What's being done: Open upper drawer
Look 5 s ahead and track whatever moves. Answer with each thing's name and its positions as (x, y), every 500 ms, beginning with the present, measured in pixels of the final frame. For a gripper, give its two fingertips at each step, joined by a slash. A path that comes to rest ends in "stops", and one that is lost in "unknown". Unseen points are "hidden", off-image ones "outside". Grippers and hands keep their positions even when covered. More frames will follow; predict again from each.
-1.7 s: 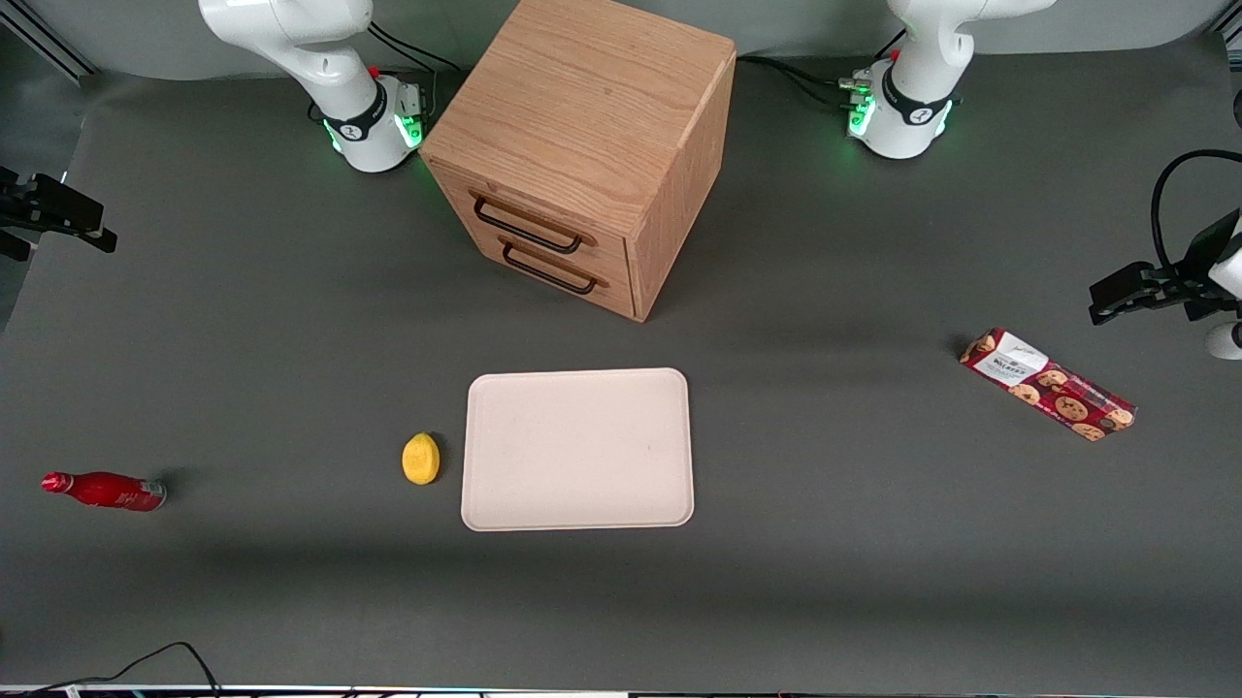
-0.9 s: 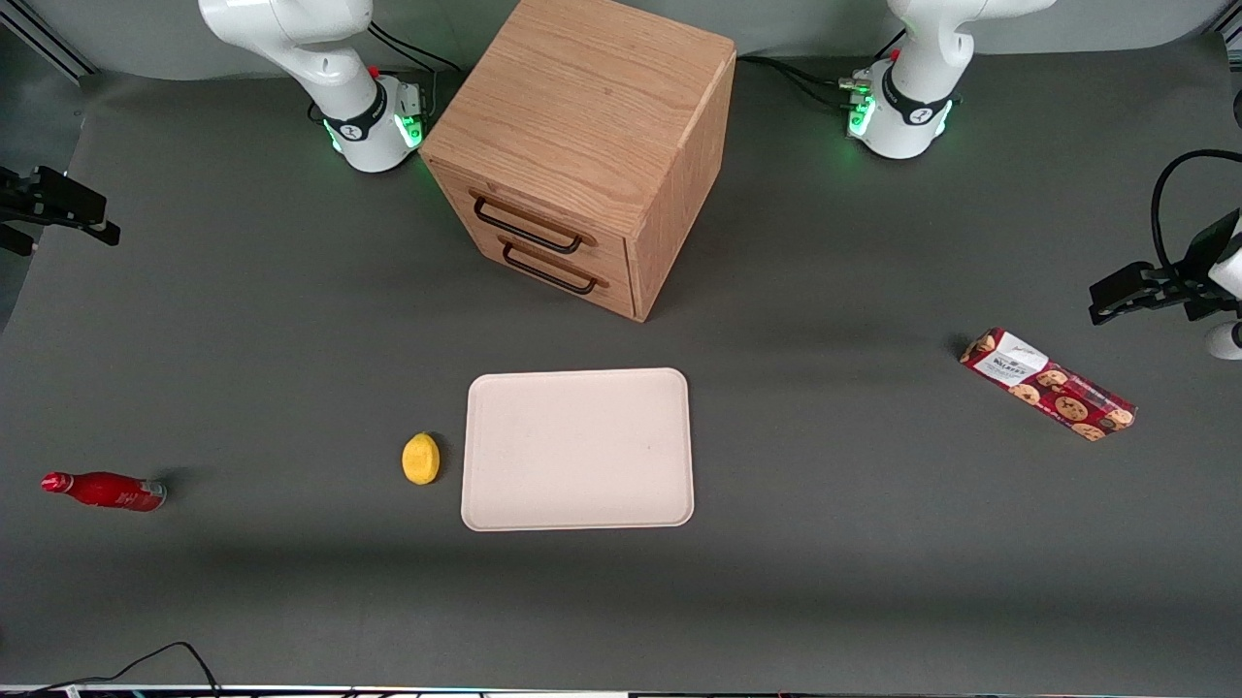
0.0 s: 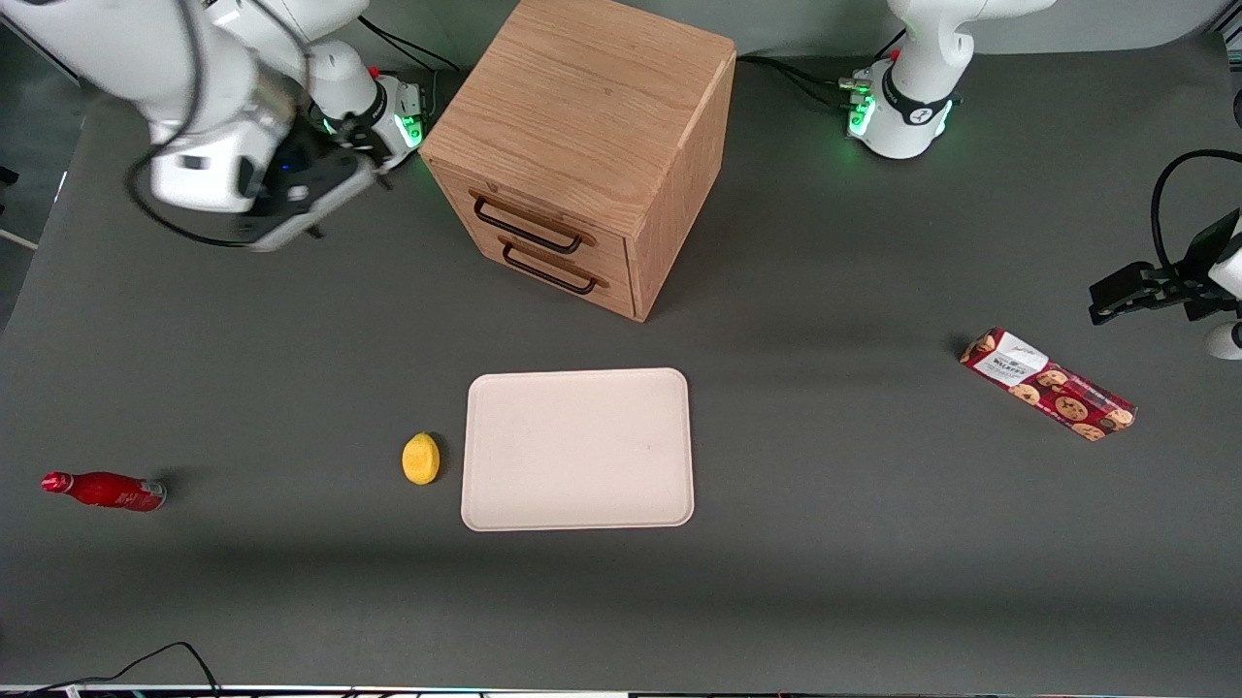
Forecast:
wooden upper drawer with black handle: (572, 157) (572, 157) (572, 157) (572, 157) (572, 157) (572, 157) (572, 157) (572, 157) (570, 163) (561, 179) (550, 197)
gripper: (320, 231)/(384, 187) (422, 241)/(477, 192) (454, 243)/(503, 194) (471, 269)/(515, 223) (488, 274)/(527, 227) (491, 275)/(526, 229) (495, 276)/(530, 231) (498, 277)/(532, 232) (498, 283)/(533, 238) (488, 308)/(524, 264) (474, 330)/(509, 285)

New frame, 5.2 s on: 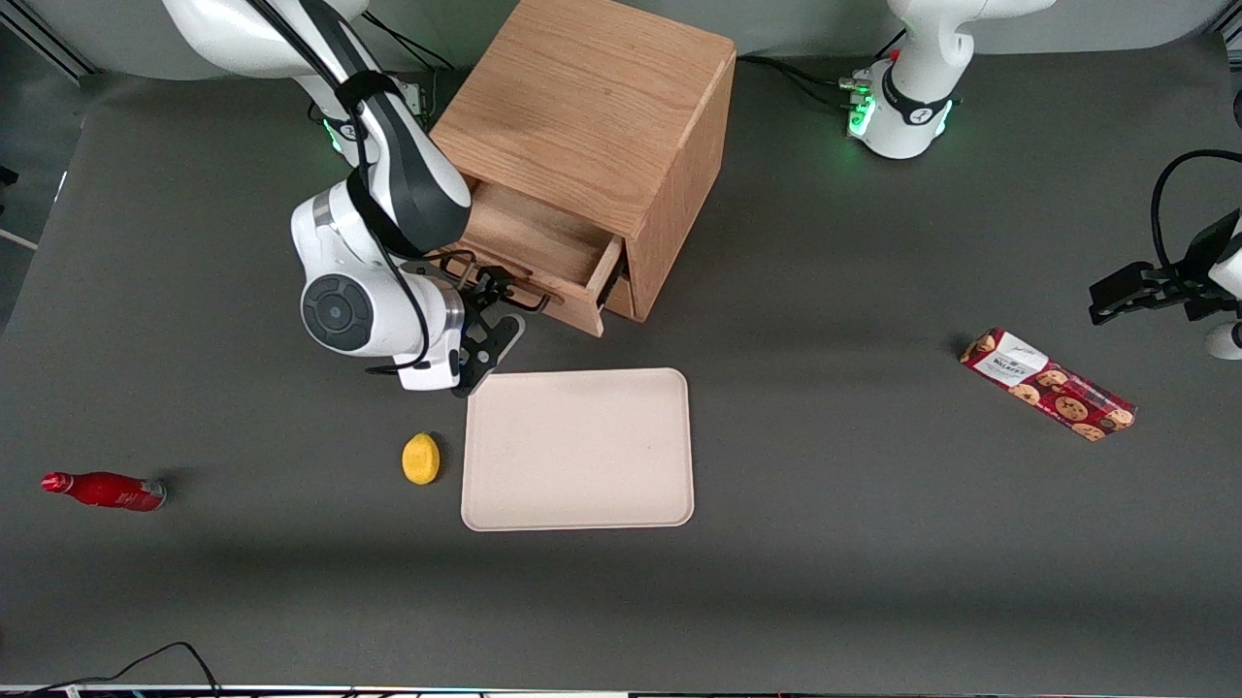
wooden upper drawer with black handle: (545, 205) (536, 223) (526, 239) (519, 252) (512, 265) (507, 273) (503, 279) (501, 284) stops
gripper: (471, 337)/(506, 292) (459, 353)/(494, 308) (445, 373)/(480, 328) (434, 390)/(469, 346) (424, 403)/(460, 359) (419, 408)/(455, 365) (417, 411)/(452, 369) (411, 417)/(446, 376) (411, 421)/(447, 379) (399, 426)/(436, 380) (381, 422)/(421, 370)

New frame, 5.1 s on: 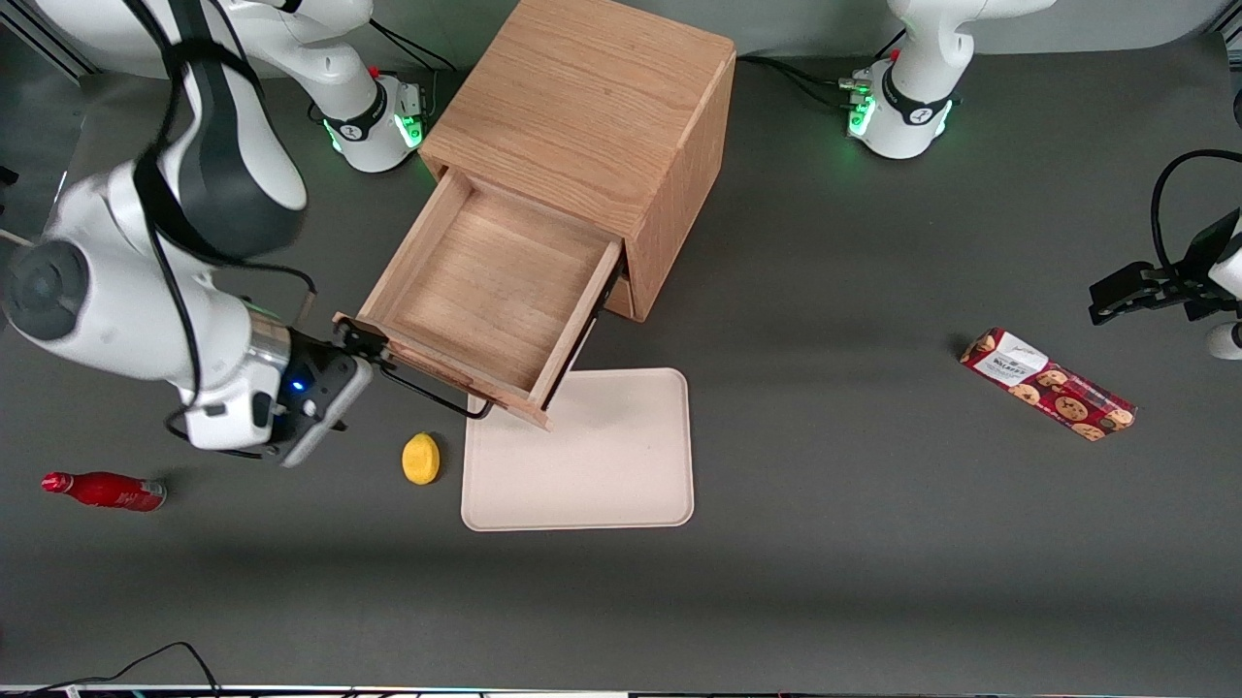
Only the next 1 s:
gripper: (346, 422)/(392, 367) (277, 353)/(342, 313) (189, 322)/(260, 305)

